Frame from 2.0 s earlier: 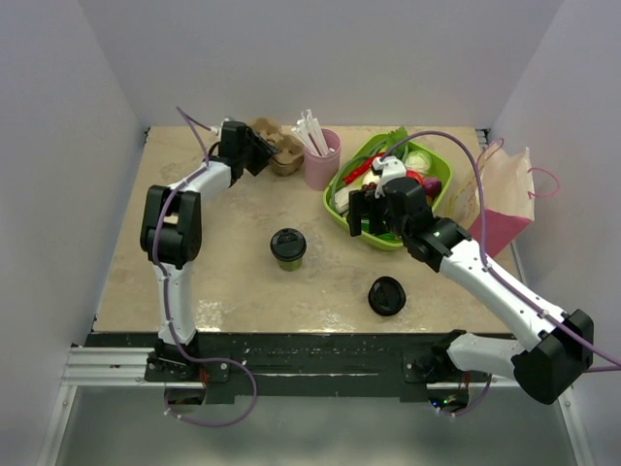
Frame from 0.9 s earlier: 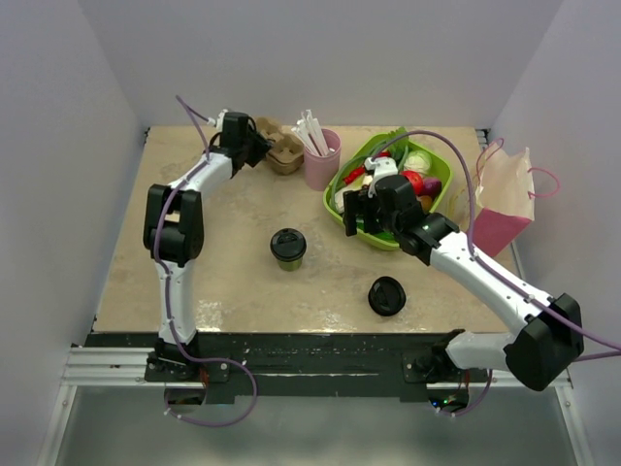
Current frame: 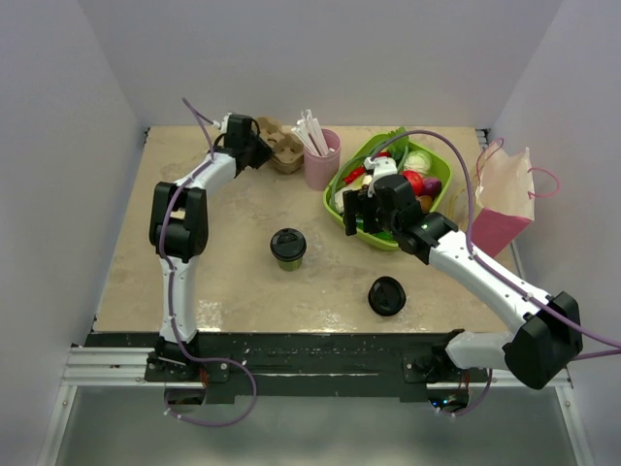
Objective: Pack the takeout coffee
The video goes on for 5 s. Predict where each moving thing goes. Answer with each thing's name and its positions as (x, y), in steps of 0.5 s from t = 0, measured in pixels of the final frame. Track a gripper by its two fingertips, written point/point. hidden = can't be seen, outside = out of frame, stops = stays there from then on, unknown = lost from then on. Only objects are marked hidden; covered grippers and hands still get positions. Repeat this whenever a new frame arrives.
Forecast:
brown cardboard cup carrier: (274, 144) (274, 144) (274, 144) (274, 144) (274, 144) (274, 141) (264, 108) (257, 137) (251, 187) (246, 232) (246, 232)
robot's left gripper: (268, 157)/(274, 151) (266, 155)/(272, 150) (267, 146)/(272, 142) (266, 150)/(271, 146) (267, 150)/(271, 146) (269, 146)/(270, 145) (259, 119)/(259, 119) (237, 156)/(237, 156) (241, 227)/(241, 226) (226, 238)/(250, 229) (229, 220)/(257, 210)
robot's right gripper: (345, 219)/(378, 211) (345, 219)/(378, 211) (347, 219)/(380, 211) (347, 220)/(381, 212) (347, 220)/(381, 212) (347, 218)/(381, 210) (353, 209)/(388, 202) (359, 206)/(395, 199) (357, 208)/(392, 200) (355, 214)/(390, 205) (408, 176)/(449, 182)

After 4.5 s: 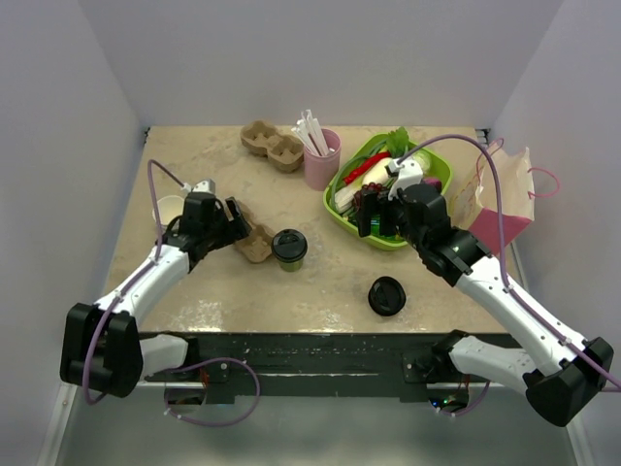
brown cardboard cup carrier: (246, 232) (246, 232) (246, 233) (245, 233) (245, 233) (245, 233) (245, 231) (245, 231) (243, 226) (235, 197) (249, 187)
pink and tan paper bag: (493, 202) (490, 205) (487, 208) (475, 183) (413, 152) (337, 215) (336, 225) (334, 226) (327, 231) stops
robot's left gripper: (225, 238)/(250, 228) (229, 220)/(257, 210) (229, 222)/(257, 212) (226, 221)/(255, 211) (227, 224)/(255, 212) (225, 234)/(252, 218) (226, 245)/(252, 228) (229, 262)/(250, 245) (241, 258)/(249, 252) (230, 220)/(233, 218) (243, 215)/(245, 214)
robot's right gripper: (356, 214)/(390, 206) (417, 171)/(458, 179) (471, 183)/(499, 192) (496, 161)/(497, 161) (397, 153)/(397, 153) (360, 200)/(360, 199) (350, 208)/(351, 207) (328, 220)/(335, 218) (305, 221)/(340, 207) (299, 232)/(325, 201) (275, 245)/(275, 206)

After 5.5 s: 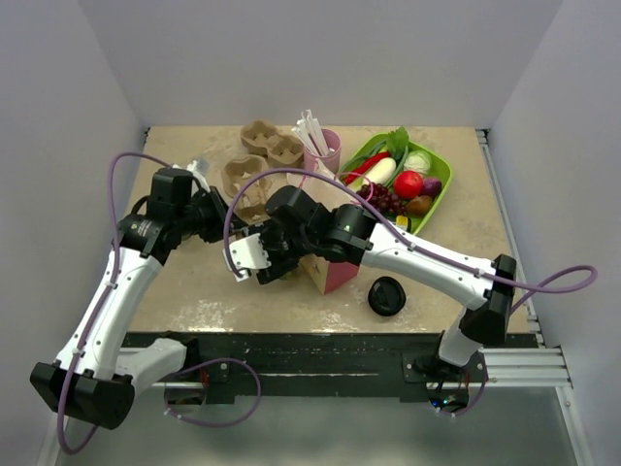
brown cardboard cup carrier: (249, 195) (249, 206) (295, 134) (339, 177) (331, 197) (332, 208) (328, 215) (327, 216) (326, 217) stops
pink and tan paper bag: (327, 231) (327, 231) (327, 231) (327, 231) (327, 231) (330, 229) (330, 226) (329, 223) (327, 220) stops
robot's left gripper: (246, 227)/(248, 226) (230, 235)/(254, 221) (202, 195)/(230, 185) (255, 177)/(283, 168) (268, 171)/(297, 169) (265, 176)/(294, 176) (270, 186)/(296, 185) (276, 188)/(302, 188) (286, 181)/(301, 180) (285, 182)/(294, 182) (285, 182)/(292, 181)
robot's right gripper: (266, 262)/(257, 237) (251, 242)/(251, 241) (298, 167)/(298, 166) (348, 193)/(349, 193) (330, 205)/(330, 205) (339, 218)/(339, 217) (334, 221)/(334, 221) (335, 220)/(335, 219) (339, 226)/(339, 225) (341, 230)/(339, 221) (346, 231)/(340, 203)

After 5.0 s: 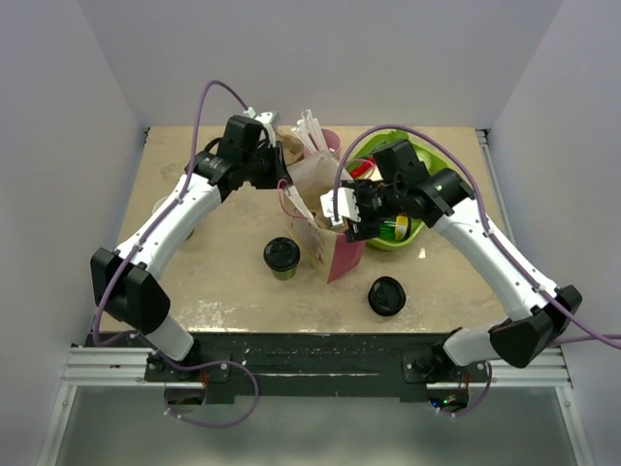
brown cardboard cup carrier: (324, 221) (324, 221) (326, 222) (326, 232) (326, 234) (326, 236) (326, 236) hidden (326, 236) stops
robot's left gripper: (285, 182)/(291, 182) (285, 181)/(290, 181) (285, 181)/(290, 181) (285, 180)/(288, 180) (286, 180)/(289, 180) (285, 182)/(287, 182) (270, 181)/(301, 175) (216, 198)/(251, 187) (175, 260)/(210, 243) (179, 268)/(213, 253) (185, 266)/(219, 252)
robot's right gripper: (347, 231)/(340, 202) (343, 215)/(343, 178) (311, 192)/(317, 181) (331, 237)/(335, 231) (318, 228)/(326, 220) (323, 229)/(336, 219) (316, 202)/(339, 169) (258, 277)/(263, 237) (266, 243)/(264, 214) (280, 242)/(275, 222) (279, 247)/(275, 232)

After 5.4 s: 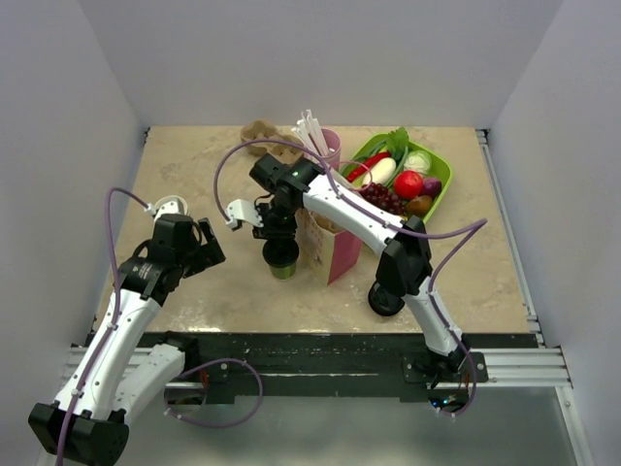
green coffee cup with black lid: (281, 257) (282, 261) (278, 257) (265, 237) (259, 184) (314, 177) (336, 193) (339, 218) (339, 228) (338, 237) (338, 239)
robot's left gripper: (186, 265)/(220, 252) (185, 265)/(219, 251) (184, 264)/(218, 250) (177, 255)/(212, 238) (160, 233)/(195, 213) (193, 197)/(226, 181) (273, 157)/(305, 158) (275, 163)/(307, 169) (280, 172)/(306, 177) (274, 182)/(293, 185) (270, 185)/(289, 188)
robot's right gripper: (278, 244)/(276, 236) (280, 249)/(280, 247) (275, 243)/(275, 240) (267, 223)/(268, 220) (278, 170)/(280, 166) (344, 148)/(348, 146) (350, 184)/(353, 183) (351, 208)/(354, 207) (347, 227)/(350, 225) stops

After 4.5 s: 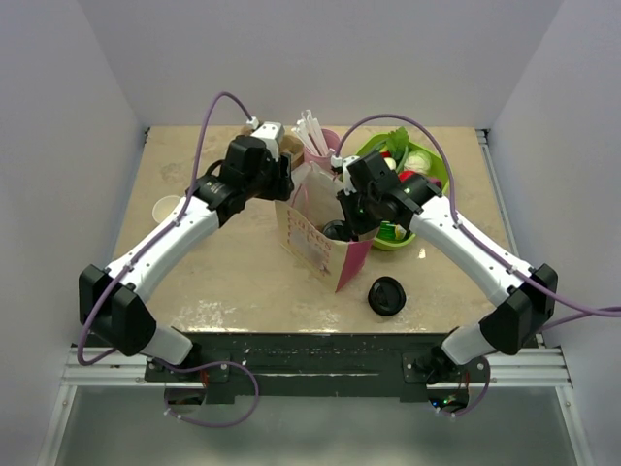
robot's left gripper: (274, 183)/(293, 186) (270, 185)/(289, 188) (269, 185)/(289, 188) (268, 186)/(290, 189) (259, 179)/(293, 182) (170, 166)/(207, 151) (168, 173)/(202, 156) (233, 109)/(262, 103) (266, 102)/(292, 104) (262, 105)/(288, 107) (261, 108)/(287, 110)
robot's right gripper: (349, 230)/(351, 228) (347, 230)/(351, 228) (342, 229)/(358, 221) (336, 209)/(360, 197) (333, 182)/(367, 164) (367, 148)/(407, 142) (389, 138)/(424, 139) (376, 147)/(407, 145) (322, 116)/(344, 106) (298, 123)/(311, 116) (301, 103)/(311, 99)

